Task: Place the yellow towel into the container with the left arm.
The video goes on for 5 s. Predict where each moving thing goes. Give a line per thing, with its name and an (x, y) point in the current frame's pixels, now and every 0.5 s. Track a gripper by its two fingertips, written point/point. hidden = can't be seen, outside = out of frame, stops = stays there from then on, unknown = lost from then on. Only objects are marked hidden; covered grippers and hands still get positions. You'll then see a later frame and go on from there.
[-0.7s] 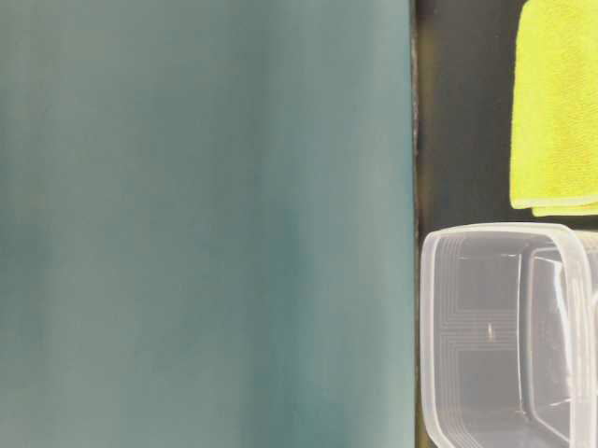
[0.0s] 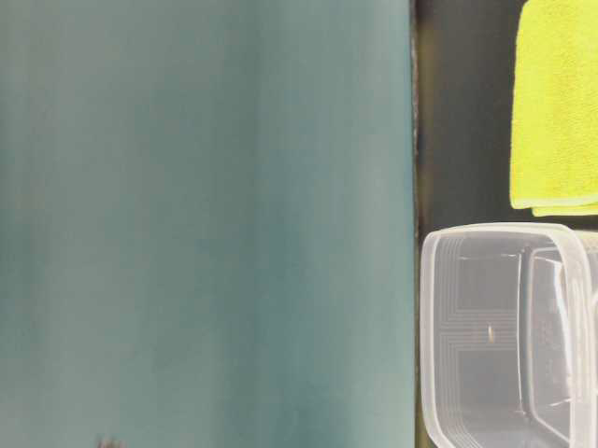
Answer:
yellow towel: (570, 105) (570, 105) (570, 105) (570, 105) (563, 87) (372, 165) (361, 301) (457, 356) (515, 353) (540, 342) (540, 342)
robot gripper: (114, 441)/(101, 440) (303, 242)/(281, 248) (471, 84)/(447, 95) (565, 76)/(559, 84) (569, 56)/(564, 60) (355, 163)/(347, 166) (334, 308)/(326, 310) (427, 356)/(420, 356) (441, 356)/(422, 345) (286, 368)/(263, 374) (133, 386)/(122, 428)

